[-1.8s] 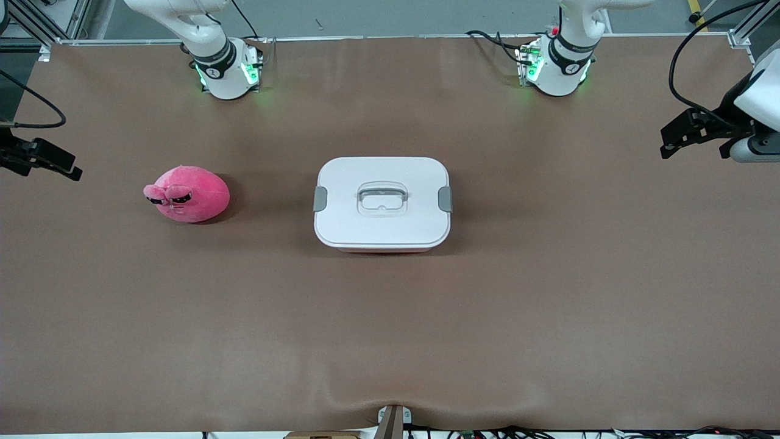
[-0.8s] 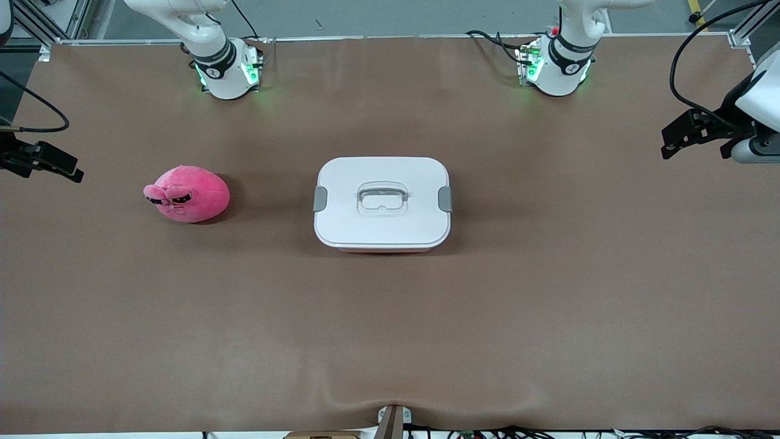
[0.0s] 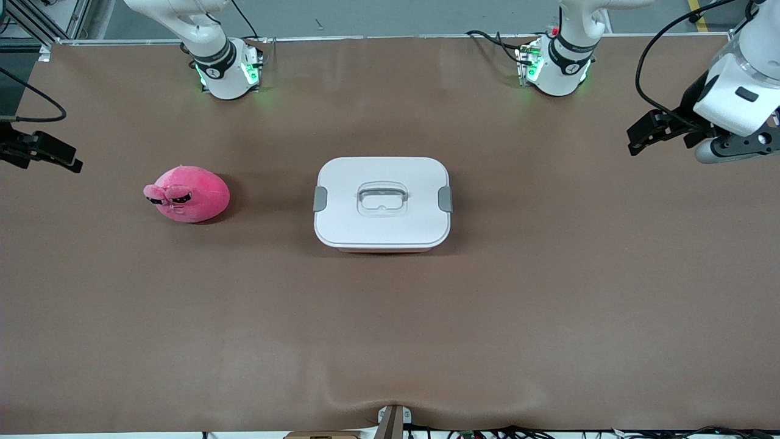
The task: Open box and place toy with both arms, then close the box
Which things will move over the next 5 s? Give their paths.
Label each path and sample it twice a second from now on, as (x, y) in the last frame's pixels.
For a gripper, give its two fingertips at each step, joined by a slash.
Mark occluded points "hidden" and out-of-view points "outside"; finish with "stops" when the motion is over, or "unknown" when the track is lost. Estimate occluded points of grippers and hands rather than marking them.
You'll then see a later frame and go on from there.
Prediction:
pink plush toy: (189, 194) (189, 194) (189, 194) (189, 194) (189, 194) (189, 194) (189, 194) (190, 194) (191, 194) (193, 204) (174, 201)
robot's left gripper: (634, 152)/(685, 144) (600, 153)/(648, 140) (559, 158)/(603, 140) (494, 168)/(530, 143) (448, 186)/(475, 156) (408, 201)/(422, 169) (386, 206)/(387, 175) (379, 204)/(379, 175) (379, 206)/(379, 181) (380, 198)/(379, 193) (379, 198)/(379, 195)
robot's right gripper: (31, 166)/(80, 169) (37, 164)/(84, 167) (88, 175)/(131, 175) (121, 190)/(160, 188) (145, 193)/(180, 190) (158, 191)/(183, 189) (166, 191)/(183, 190) (167, 191)/(184, 189) (173, 190)/(182, 189) (171, 192)/(172, 191) (145, 186)/(146, 186)

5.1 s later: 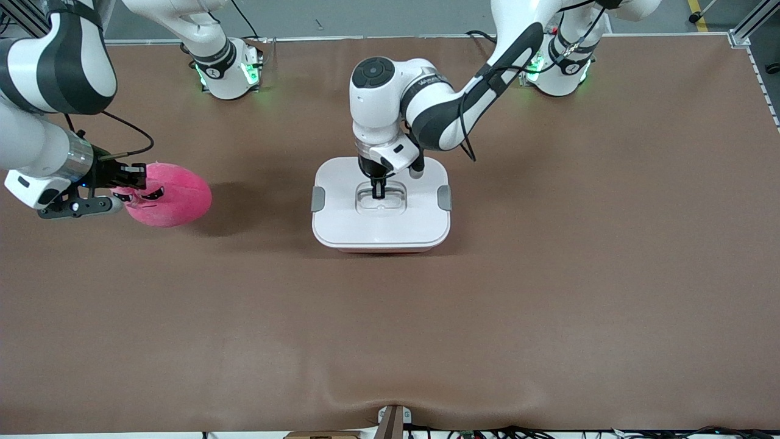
pink plush toy: (166, 195) (180, 201) (182, 208) (188, 214) (231, 200) (263, 189) (322, 171) (336, 181) (336, 187) (334, 186) (336, 199)
white box lid with grey handle: (381, 202) (392, 191) (447, 194) (510, 215) (541, 229) (542, 226) (533, 218) (530, 203) (527, 187) (519, 178) (510, 173)
robot's left gripper: (378, 197)/(378, 195) (385, 182)/(385, 180) (443, 189)/(443, 186) (511, 213)/(512, 210) (544, 225)/(544, 222) (547, 223)/(548, 220) (536, 216)/(537, 213) (536, 203)/(537, 200) (537, 190)/(538, 187) (528, 181)/(529, 178) (518, 176)/(520, 173)
robot's right gripper: (142, 186)/(143, 186) (145, 189)/(146, 189) (142, 191)/(144, 191) (157, 186)/(158, 185) (197, 174)/(199, 174) (241, 157)/(242, 156) (304, 146)/(305, 145) (326, 147)/(327, 145) (330, 157)/(330, 156) (328, 161)/(328, 160) (329, 165)/(329, 164)

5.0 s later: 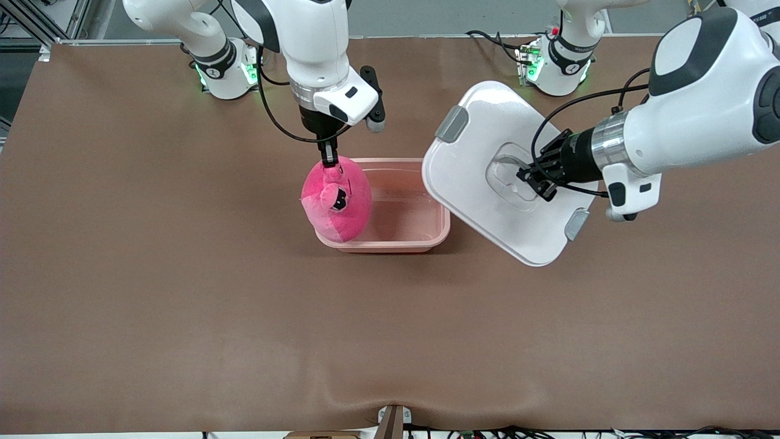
pink plush toy: (336, 199) (337, 197) (368, 206) (392, 209) (397, 209) (397, 209) (397, 209) (397, 209) hidden hidden hidden
white box lid with grey handle: (511, 173) (508, 172) (505, 171) (508, 172) (508, 172) (502, 177) (478, 193) (452, 207) (438, 214) (424, 218) (412, 214)
robot's left gripper: (520, 177)/(521, 174) (518, 176)/(520, 173) (516, 174)/(517, 171) (517, 175)/(518, 172) (518, 175)/(519, 172) (516, 175)/(517, 172) (484, 197)/(485, 194) (457, 209)/(458, 206) (445, 215)/(445, 212) (430, 222)/(430, 219) (412, 211)/(412, 208)
robot's right gripper: (329, 165)/(329, 164) (331, 169)/(330, 168) (332, 175)/(331, 165) (331, 188)/(326, 153) (256, 212)/(264, 172) (155, 219)/(182, 179) (86, 193)/(134, 171) (27, 169)/(77, 168) (13, 167)/(61, 173) (22, 167)/(67, 173) (26, 165)/(73, 170)

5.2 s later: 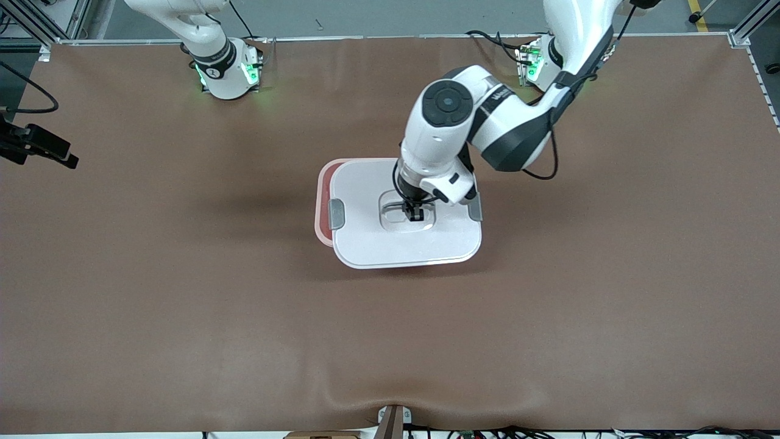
white box lid with grey handle: (406, 212) (400, 208) (395, 204) (396, 205) (387, 201) stops
robot's left gripper: (405, 210)/(405, 207) (391, 198)/(391, 195) (393, 200)/(393, 197) (393, 201)/(393, 199) (386, 197)/(386, 195) (380, 199)/(380, 197) stops

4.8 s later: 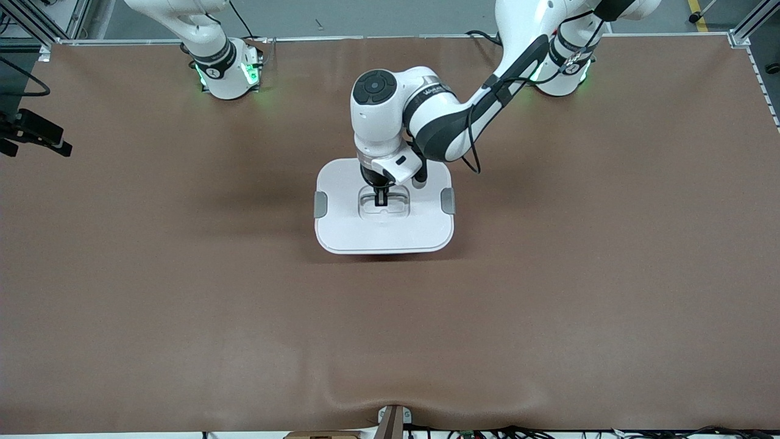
robot's left gripper: (381, 202)/(381, 200) (380, 201)/(380, 198) (379, 199)/(379, 196) (380, 198)/(380, 196) (380, 198)/(380, 195) (381, 198)/(381, 196) (382, 209)/(382, 186) (390, 207)/(393, 175) (422, 204)/(431, 169) (453, 210)/(465, 174) (486, 227)/(500, 190)

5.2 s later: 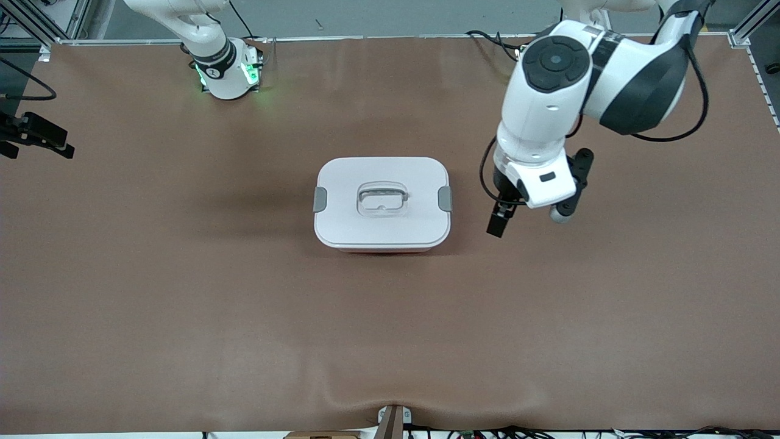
robot's left gripper: (497, 233)/(513, 196) (528, 245)/(549, 210) (560, 255)/(587, 221) (582, 250)/(613, 219) (586, 244)/(620, 215) (608, 228)/(646, 202) (634, 225)/(676, 202) (638, 205)/(685, 184) (664, 163)/(714, 149) (665, 132)/(716, 123) (672, 127)/(725, 123)

